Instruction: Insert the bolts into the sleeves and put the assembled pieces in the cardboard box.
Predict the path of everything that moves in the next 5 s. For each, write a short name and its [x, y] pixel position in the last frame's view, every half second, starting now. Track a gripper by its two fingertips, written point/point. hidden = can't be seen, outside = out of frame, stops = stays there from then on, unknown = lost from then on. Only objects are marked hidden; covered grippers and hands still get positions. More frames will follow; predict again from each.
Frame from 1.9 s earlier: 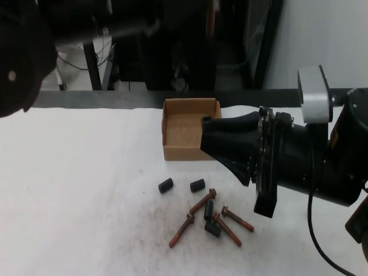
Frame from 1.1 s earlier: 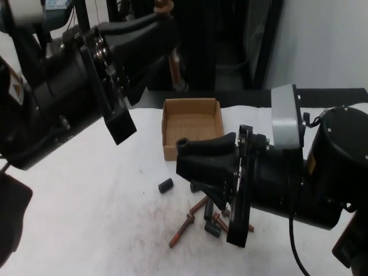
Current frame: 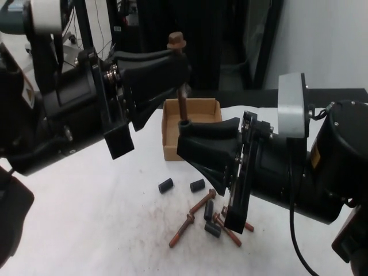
rusty bolt: [180, 76] [178, 79] [179, 80] [180, 80] [180, 80] [181, 83] [182, 93] [183, 102] [184, 105] [186, 105] [189, 111]
black sleeve: [185, 132] [185, 129] [185, 130] [185, 132] [185, 130] [185, 129] [185, 129] [186, 128] [186, 126] [187, 122] [189, 118]
left gripper: [179, 59]/[187, 68] [177, 62]/[185, 72] [178, 63]/[186, 72] [178, 63]/[186, 73] [178, 64]/[187, 73] [180, 67]/[188, 76] [181, 76]/[190, 86] [183, 84]/[193, 95] [183, 88]/[194, 100] [183, 88]/[194, 100] [171, 68]/[185, 78]
right gripper: [186, 129]/[179, 144] [186, 126]/[178, 143] [186, 127]/[178, 143] [186, 128]/[178, 145] [186, 126]/[178, 143] [187, 125]/[179, 141] [187, 125]/[179, 141] [187, 125]/[179, 141] [188, 123]/[179, 139] [189, 118]/[180, 134] [191, 114]/[182, 130]

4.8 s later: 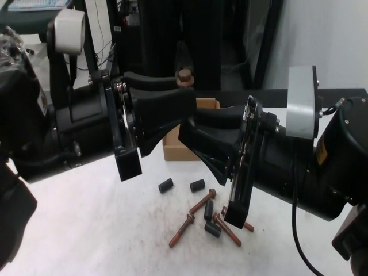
rusty bolt: [187, 106] [192, 117] [196, 122] [200, 103] [199, 96] [193, 116] [192, 137] [192, 137] [192, 137] hidden hidden
black sleeve: [188, 119] [191, 116] [195, 111] [199, 96] [197, 91] [191, 112] [191, 135] [191, 135] [191, 135] hidden hidden
left gripper: [183, 87]/[194, 100] [153, 39]/[171, 46] [127, 27]/[150, 29] [117, 161]/[135, 158] [112, 242]/[127, 235] [115, 251]/[129, 232] [129, 251]/[144, 226] [159, 222]/[174, 215] [181, 204]/[198, 211] [181, 224]/[193, 231] [183, 221]/[194, 226]
right gripper: [190, 115]/[181, 131] [193, 113]/[184, 128] [195, 108]/[187, 121] [199, 93]/[193, 102] [198, 88]/[193, 94] [190, 86]/[192, 94] [210, 82]/[222, 95] [272, 103]/[277, 115] [326, 121]/[325, 134] [342, 130]/[341, 142] [342, 130]/[341, 142]

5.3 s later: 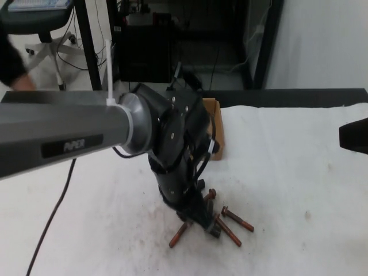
rusty bolt: [182, 231] [182, 231] [182, 231] [181, 230] [178, 214] [162, 191] [135, 189] [108, 187] [111, 198] [113, 207] [112, 212]
left gripper: [181, 216]/[191, 222] [175, 229]/[184, 236] [176, 231]/[186, 237] [177, 229]/[186, 235] [175, 213]/[182, 217] [160, 187]/[167, 192] [135, 179]/[142, 186] [110, 171]/[117, 180] [114, 181]/[121, 190] [116, 190]/[123, 199] [116, 195]/[123, 204]
right gripper: [342, 130]/[341, 142] [342, 130]/[341, 142] [342, 130]/[341, 142] [344, 130]/[344, 142] [341, 132]/[342, 144] [315, 141]/[316, 153] [264, 154]/[262, 164] [213, 167]/[209, 175] [211, 196]/[207, 207] [211, 216]/[207, 228] [213, 222]/[208, 233]

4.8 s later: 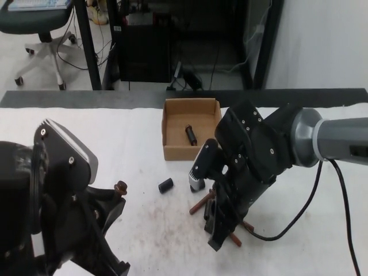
rusty bolt: [112, 212] [112, 212] [112, 212] [103, 145] [131, 81] [165, 36] [171, 26] [168, 32] [170, 41] [169, 39] [171, 45]
black sleeve: [213, 229] [213, 229] [213, 229] [198, 188] [197, 139] [183, 114] [171, 110] [171, 107] [176, 102] stops
left gripper: [116, 195]/[123, 204] [116, 195]/[123, 204] [116, 195]/[123, 204] [104, 126]/[114, 134] [129, 61]/[141, 72] [159, 15]/[171, 26] [165, 4]/[177, 15] [163, 10]/[174, 23] [165, 17]/[177, 32] [165, 16]/[176, 30] [167, 23]/[178, 38]
right gripper: [213, 220]/[208, 231] [214, 225]/[209, 237] [214, 225]/[209, 236] [199, 183]/[193, 194] [198, 134]/[193, 148] [184, 108]/[177, 127] [173, 105]/[164, 125] [173, 102]/[164, 122] [178, 98]/[170, 117] stops

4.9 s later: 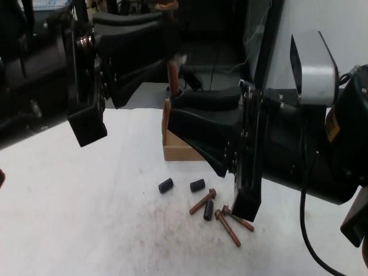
rusty bolt: [171, 45] [172, 48] [175, 52] [177, 57] [176, 58] [175, 62] [176, 68] [176, 67] [176, 64] [178, 63] [179, 65]
black sleeve: [176, 105] [176, 105] [177, 105] [177, 105] [176, 107] [175, 111] [175, 113] [176, 109] [177, 107] [177, 107] [179, 101]
left gripper: [166, 22]/[178, 37] [168, 25]/[179, 40] [170, 29]/[181, 44] [171, 32]/[183, 48] [170, 32]/[182, 49] [170, 36]/[180, 54] [171, 43]/[181, 61] [170, 42]/[181, 62] [166, 39]/[183, 67] [168, 38]/[183, 62] [174, 41]/[182, 57]
right gripper: [178, 99]/[169, 119] [178, 100]/[169, 119] [178, 100]/[170, 120] [178, 100]/[170, 120] [178, 102]/[169, 122] [177, 105]/[168, 126] [178, 107]/[168, 128] [179, 104]/[170, 124] [180, 102]/[170, 122] [180, 102]/[170, 122] [182, 95]/[171, 116]

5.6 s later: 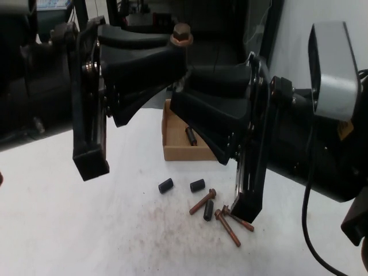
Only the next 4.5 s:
rusty bolt: [192, 137] [192, 137] [192, 137] [192, 137] [190, 137] [177, 139] [170, 139] [172, 139] hidden hidden
black sleeve: [191, 135] [191, 135] [191, 135] [191, 135] [189, 135] [177, 137] [170, 137] [172, 137] hidden hidden
rusty bolt: [181, 68] [184, 80] [191, 94] [207, 112] [204, 99] [203, 121] [204, 133] [202, 133] hidden hidden
black sleeve: [181, 83] [184, 80] [190, 84] [206, 102] [203, 93] [202, 117] [204, 131] [201, 131] hidden hidden
left gripper: [175, 44]/[185, 60] [171, 37]/[185, 63] [153, 23]/[171, 48] [96, 38]/[117, 43] [108, 192]/[123, 204] [110, 197]/[125, 207] [116, 196]/[132, 205] [135, 177]/[149, 179] [197, 195]/[212, 202] [190, 202]/[201, 209]
right gripper: [188, 76]/[173, 99] [190, 74]/[175, 95] [195, 78]/[181, 96] [207, 98]/[199, 108] [202, 84]/[199, 92] [194, 82]/[200, 95] [203, 67]/[214, 92] [250, 43]/[256, 92] [293, 170]/[292, 183] [327, 162]/[327, 174]

